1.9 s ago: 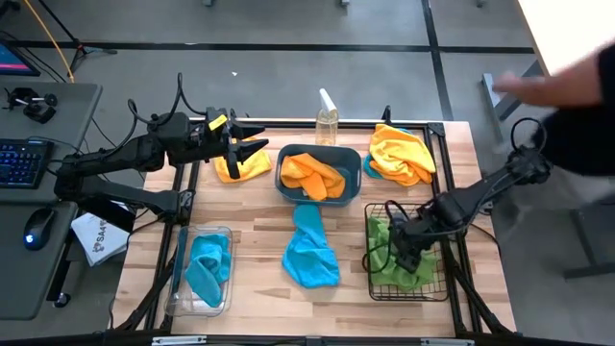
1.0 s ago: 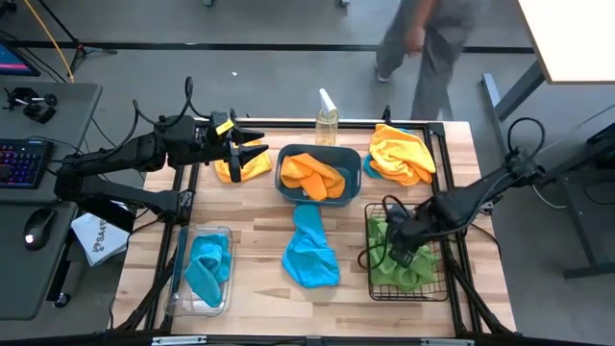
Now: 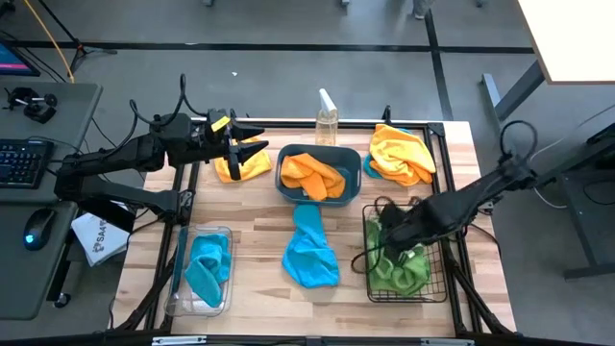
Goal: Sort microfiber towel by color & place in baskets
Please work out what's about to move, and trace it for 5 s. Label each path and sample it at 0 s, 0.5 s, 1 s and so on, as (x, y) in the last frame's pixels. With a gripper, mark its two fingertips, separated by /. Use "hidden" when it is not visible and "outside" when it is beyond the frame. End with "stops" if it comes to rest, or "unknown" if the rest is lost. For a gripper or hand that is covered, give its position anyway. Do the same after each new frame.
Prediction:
bright blue microfiber towel: (310, 252) (310, 252) (310, 252) (310, 252) (309, 252) (298, 228) (241, 235) (192, 255) (198, 257) (204, 261) (207, 262)
robot's left gripper: (265, 131)/(268, 141) (257, 141)/(263, 148) (300, 223)/(299, 235) (320, 243)/(317, 254) (317, 239)/(315, 250) (296, 231)/(296, 231) (231, 221)/(231, 221) (195, 241)/(195, 241) (210, 271)/(210, 271) (220, 279)/(220, 279) (221, 279)/(221, 281)
robot's right gripper: (396, 234)/(396, 234) (382, 203)/(391, 197) (375, 195)/(390, 183) (377, 196)/(391, 183) (377, 198)/(391, 185) (376, 197)/(391, 185) (376, 186)/(391, 174) (376, 176)/(392, 165) stops

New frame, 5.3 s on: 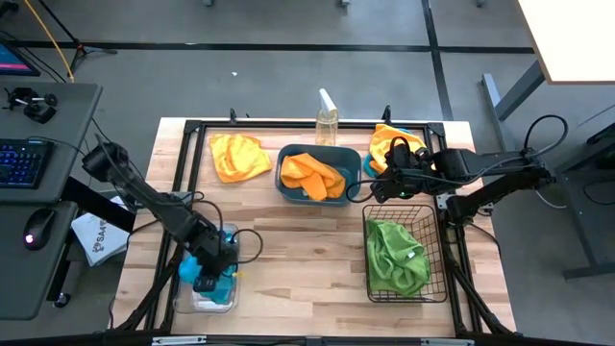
orange microfiber towel: (238, 158) (238, 158) (238, 158) (239, 158) (240, 153) (262, 137) (305, 127) (314, 158) (319, 177) stops
robot's left gripper: (218, 271)/(217, 280) (224, 242)/(221, 258) (234, 161)/(244, 171) (229, 158)/(241, 162) (231, 168)/(232, 168) (243, 121)/(243, 121) (308, 149)/(308, 149) (322, 181)/(322, 182) (309, 169)/(314, 177) (287, 137)/(295, 147) (269, 136)/(277, 145)
robot's right gripper: (376, 176)/(392, 165) (376, 176)/(392, 165) (371, 176)/(387, 166) (364, 179)/(380, 170) (365, 177)/(382, 169) (380, 160)/(397, 152) (384, 147)/(402, 142) (385, 143)/(404, 140) (385, 146)/(404, 145) (398, 164)/(415, 166) (403, 151)/(419, 155)

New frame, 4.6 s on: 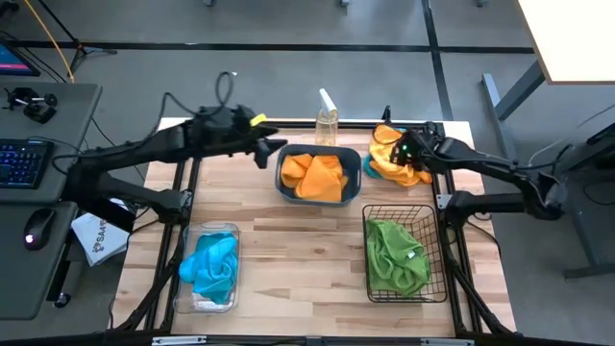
orange microfiber towel: (401, 156) (400, 157) (388, 156) (360, 151) (332, 146) (322, 169) (320, 178) stops
teal microfiber towel: (394, 158) (394, 158) (394, 158) (394, 158) (394, 158) (394, 158) (394, 158) (394, 158) (394, 158) (394, 159) (399, 172)
robot's left gripper: (279, 132)/(288, 142) (269, 139)/(277, 148) (257, 129)/(265, 139) (231, 112)/(239, 123) (229, 107)/(239, 118) (230, 108)/(239, 119) (231, 108)/(240, 119) (231, 110)/(241, 120) (231, 112)/(241, 123) (233, 116)/(242, 125) (236, 120)/(243, 128)
robot's right gripper: (402, 160)/(418, 164) (402, 153)/(417, 157) (408, 152)/(409, 152) (418, 96)/(418, 96) (346, 120)/(346, 120) (324, 151)/(324, 151) (323, 168)/(323, 168) (317, 175)/(325, 168) (377, 160)/(393, 148) (392, 152)/(409, 152) (393, 169)/(404, 166)

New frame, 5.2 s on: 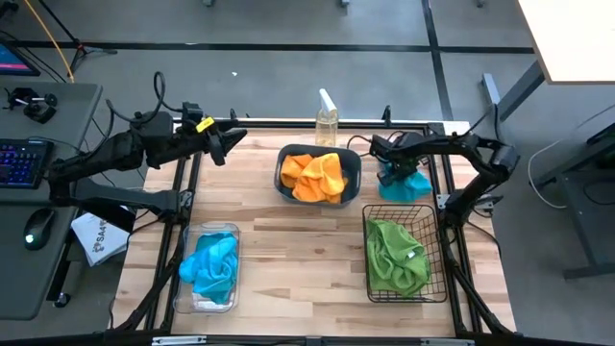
teal microfiber towel: (404, 181) (375, 163) (335, 156) (316, 184) (317, 185) (283, 161) (229, 227) (204, 264) (209, 268) stops
robot's left gripper: (239, 122)/(246, 131) (265, 141)/(272, 152) (310, 162)/(311, 175) (322, 175)/(319, 189) (323, 181)/(322, 183) (289, 161)/(289, 161) (237, 222)/(237, 222) (206, 269)/(206, 269) (213, 268)/(213, 269) (220, 264)/(218, 275) (220, 245)/(216, 263)
robot's right gripper: (402, 175)/(404, 175) (384, 164)/(384, 164) (348, 155)/(348, 155) (325, 180)/(325, 180) (325, 183)/(325, 181) (343, 178)/(343, 167) (365, 159)/(370, 148) (362, 165)/(370, 155) stops

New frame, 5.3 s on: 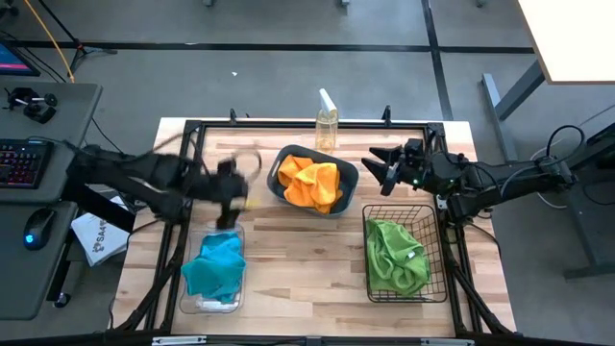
robot's left gripper: (247, 195)/(247, 213) (261, 168)/(261, 169) (256, 176)/(256, 176) (251, 176)/(251, 176) (251, 176)/(251, 176) (251, 176)/(251, 176) (251, 176)/(251, 176) (251, 176)/(251, 176) (244, 173)/(244, 173) (236, 170)/(236, 170) (238, 172)/(238, 172)
robot's right gripper: (362, 160)/(369, 151) (379, 144)/(380, 143) (380, 169)/(380, 169) (403, 184)/(403, 184) (398, 191)/(398, 191) (398, 185)/(398, 185) (389, 193)/(389, 193) stops

